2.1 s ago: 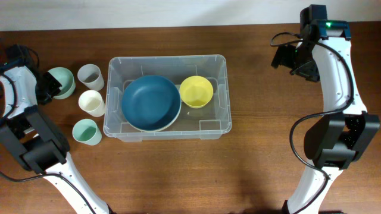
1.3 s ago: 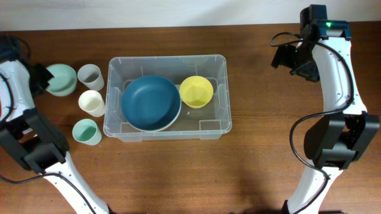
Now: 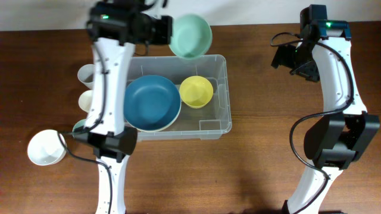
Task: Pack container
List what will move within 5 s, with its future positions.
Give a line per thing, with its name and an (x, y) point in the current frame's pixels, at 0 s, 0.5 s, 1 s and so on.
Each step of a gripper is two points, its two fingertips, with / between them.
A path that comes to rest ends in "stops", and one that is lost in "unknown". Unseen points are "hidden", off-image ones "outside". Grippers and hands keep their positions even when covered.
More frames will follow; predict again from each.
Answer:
mint green bowl: (190, 37) (195, 67) (196, 79) (196, 85) (196, 90) stops
robot's left gripper: (172, 37)/(172, 37) (179, 66)/(179, 66) (181, 76)/(181, 76) (178, 76)/(186, 76) (152, 57)/(172, 55) (54, 49)/(83, 35) outside/(24, 75) (20, 163)/(30, 131) (53, 177)/(59, 149) (55, 177)/(59, 149) (54, 172)/(57, 146)

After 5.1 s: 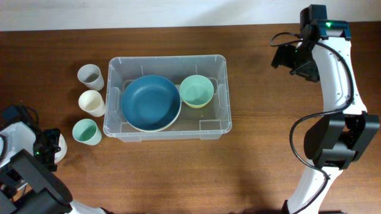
white bowl: (47, 147) (49, 143) (26, 109) (133, 42) (179, 53) (196, 81) (196, 88) stops
gray cup: (91, 77) (91, 77) (91, 77) hidden hidden (91, 77) (91, 77) (91, 77) (91, 77) (91, 77) (80, 71)
robot's left gripper: (54, 171)/(56, 145) (58, 165)/(59, 153) (35, 138)/(35, 138) (114, 25)/(114, 25) (182, 68)/(182, 68) (181, 82)/(182, 82) (178, 83)/(187, 83) (114, 49)/(145, 41) (50, 71)/(76, 54) (67, 87)/(90, 71) (80, 86)/(84, 84)

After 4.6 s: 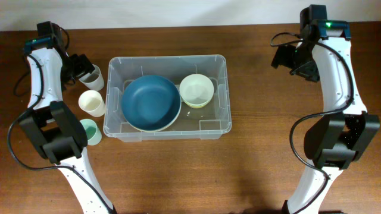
gray cup: (91, 77) (77, 70) (108, 40) (177, 52) (202, 87) (196, 109) (193, 119) stops
robot's left gripper: (67, 88)/(90, 72) (80, 85)/(81, 85) (62, 19)/(62, 19) (189, 52)/(190, 52) (192, 89)/(193, 90) (188, 105)/(191, 106) (187, 96)/(196, 100) (177, 72)/(196, 79) (72, 69)/(100, 55) (68, 107)/(92, 91) (75, 116)/(98, 100)

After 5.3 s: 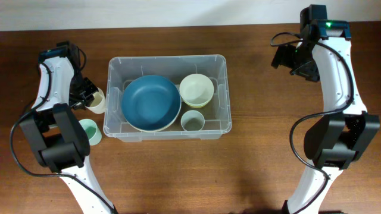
cream cup: (95, 100) (131, 104) (168, 107) (197, 111) (195, 117) (192, 119) stops
mint green cup: (87, 132) (87, 132) (87, 132) (87, 132) (87, 132) (87, 132) (87, 132) (87, 132) (89, 132) (90, 118) (91, 66)
robot's left gripper: (86, 108)/(88, 107) (77, 59)/(77, 59) (189, 80)/(189, 80) (187, 106)/(188, 106) (184, 109)/(186, 110) (171, 95)/(197, 108) (77, 103)/(110, 87) (60, 136)/(79, 110) (80, 156)/(96, 131) (87, 141)/(87, 141) (88, 55)/(89, 55)

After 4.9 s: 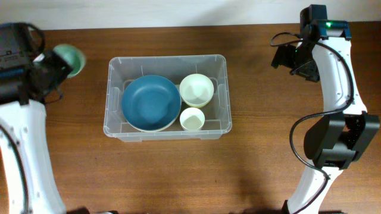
mint green cup: (68, 61) (182, 88) (186, 111) (188, 114) (192, 118) stops
robot's left gripper: (60, 70)/(60, 70) (173, 85)/(173, 85) (177, 105)/(177, 105) (176, 105)/(183, 109) (153, 78)/(183, 86) (51, 74)/(93, 65) (59, 85)/(91, 73) (60, 90)/(91, 78) stops
robot's right gripper: (276, 67)/(303, 77) (276, 67)/(303, 77) (276, 67)/(303, 77) (276, 67)/(303, 77) (276, 67)/(303, 77) (276, 67)/(303, 77) (276, 67)/(303, 77) (276, 65)/(303, 76) (258, 55)/(292, 61) (239, 78)/(277, 75) (299, 75)/(343, 78)

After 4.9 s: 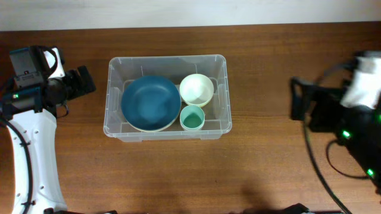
robot's left gripper: (59, 90)/(90, 78) (59, 90)/(90, 78) (59, 90)/(90, 78) (59, 90)/(90, 78) (59, 90)/(90, 78) (59, 90)/(90, 78) (59, 90)/(90, 78) (67, 83)/(98, 74) (102, 102)/(134, 106) (105, 125)/(136, 129) (101, 134)/(134, 137)
robot's right gripper: (291, 79)/(336, 81) (285, 105)/(322, 101) (273, 127)/(308, 121) (265, 129)/(298, 123) (261, 133)/(292, 127) stops

